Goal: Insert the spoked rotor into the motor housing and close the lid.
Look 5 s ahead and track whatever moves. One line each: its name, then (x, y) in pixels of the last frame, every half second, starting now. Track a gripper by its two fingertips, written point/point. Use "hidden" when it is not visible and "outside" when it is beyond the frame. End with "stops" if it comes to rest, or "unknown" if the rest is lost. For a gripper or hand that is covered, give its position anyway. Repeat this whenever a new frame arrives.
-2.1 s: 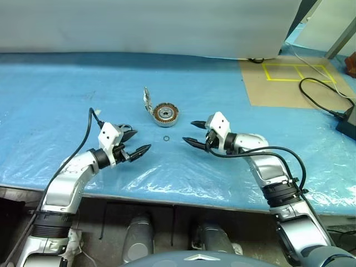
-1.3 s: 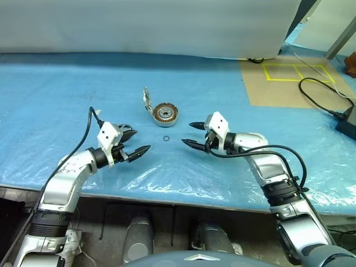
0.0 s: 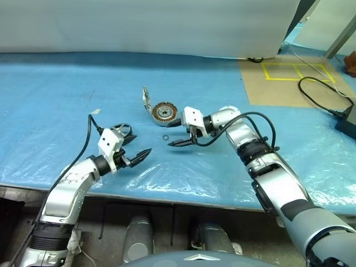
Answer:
small metal ring: (166, 138) (166, 138) (166, 138) (166, 138) (166, 137) (170, 138) (179, 138) (188, 137) (193, 137) stops
right gripper: (166, 126)/(167, 145) (165, 129)/(162, 145) (165, 133)/(161, 147) (167, 130)/(162, 142) (166, 134)/(163, 140) (170, 135)/(167, 140) (179, 135)/(176, 140) (187, 135)/(184, 140) (192, 133)/(189, 141) (190, 123)/(185, 132) (182, 114)/(181, 125)

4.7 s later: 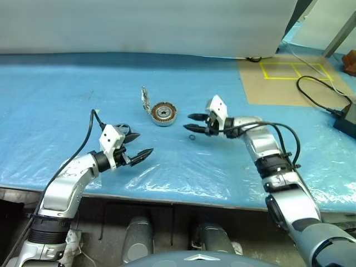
motor housing with hinged lid: (161, 111) (159, 111) (157, 111) (157, 111) (158, 111) (164, 109) (160, 116) (159, 124) stops
left gripper: (140, 134)/(154, 149) (140, 133)/(155, 147) (142, 133)/(156, 147) (143, 135)/(159, 148) (145, 136)/(161, 150) (146, 135)/(162, 148) (148, 133)/(164, 147) (150, 133)/(166, 148) (151, 133)/(166, 148) (148, 132)/(163, 148) (148, 133)/(162, 148)
right gripper: (187, 116)/(183, 126) (179, 113)/(180, 124) (171, 111)/(174, 124) (164, 113)/(168, 126) (166, 115)/(169, 125) (170, 114)/(171, 121) (164, 125)/(166, 130) (166, 132)/(168, 139) (162, 129)/(164, 133) (168, 131)/(173, 144) (172, 132)/(179, 146)

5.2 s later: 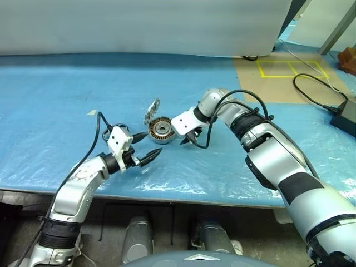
left gripper: (148, 133)/(162, 149) (149, 133)/(164, 149) (151, 133)/(165, 148) (151, 132)/(166, 148) (151, 133)/(165, 149) (152, 134)/(166, 149) (152, 133)/(167, 149) (151, 136)/(165, 151) (139, 130)/(151, 147) stops
right gripper: (173, 131)/(180, 145) (168, 130)/(175, 141) (169, 130)/(172, 136) (160, 138)/(162, 145) (158, 138)/(160, 145) (156, 139)/(157, 146) (154, 140)/(155, 148) (162, 127)/(164, 135) (186, 121)/(182, 129) (189, 127)/(182, 137) (191, 130)/(182, 141)

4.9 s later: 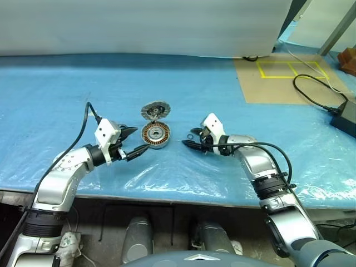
small metal ring: (190, 136) (191, 136) (192, 136) (192, 134) (177, 130) (166, 120) (162, 126) (158, 133) stops
right gripper: (190, 130)/(181, 141) (192, 131)/(185, 140) (193, 132)/(189, 138) (192, 132)/(190, 137) (177, 127)/(175, 133) (166, 117)/(163, 123) (161, 123)/(159, 129) (158, 130)/(156, 136) (155, 131)/(153, 136) stops

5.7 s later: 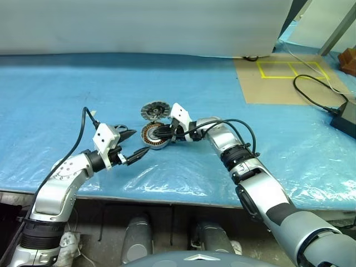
right gripper: (155, 130)/(154, 135) (156, 124)/(154, 130) (157, 116)/(154, 125) (154, 127)/(152, 131) (153, 132)/(151, 135) (153, 129)/(152, 133) (153, 128)/(152, 132) (153, 129)/(152, 132) (154, 130)/(154, 133) (155, 127)/(154, 130) (154, 123)/(152, 126)

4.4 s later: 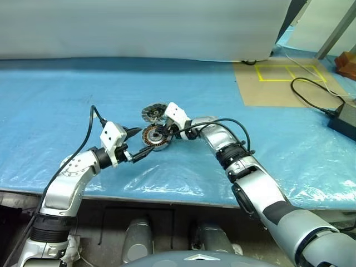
left gripper: (142, 129)/(155, 146) (142, 130)/(155, 147) (112, 126)/(125, 144) (110, 121)/(122, 141) (110, 120)/(122, 140) (102, 105)/(107, 122) (119, 116)/(122, 131) (120, 121)/(121, 137) (122, 125)/(121, 140) (122, 120)/(122, 135) (121, 122)/(121, 136)
right gripper: (156, 128)/(156, 131) (149, 123)/(147, 127) (174, 121)/(172, 125) (179, 127)/(178, 130) (181, 131)/(180, 135) (178, 136)/(176, 139) (185, 146)/(183, 149) (182, 146)/(180, 148) stops

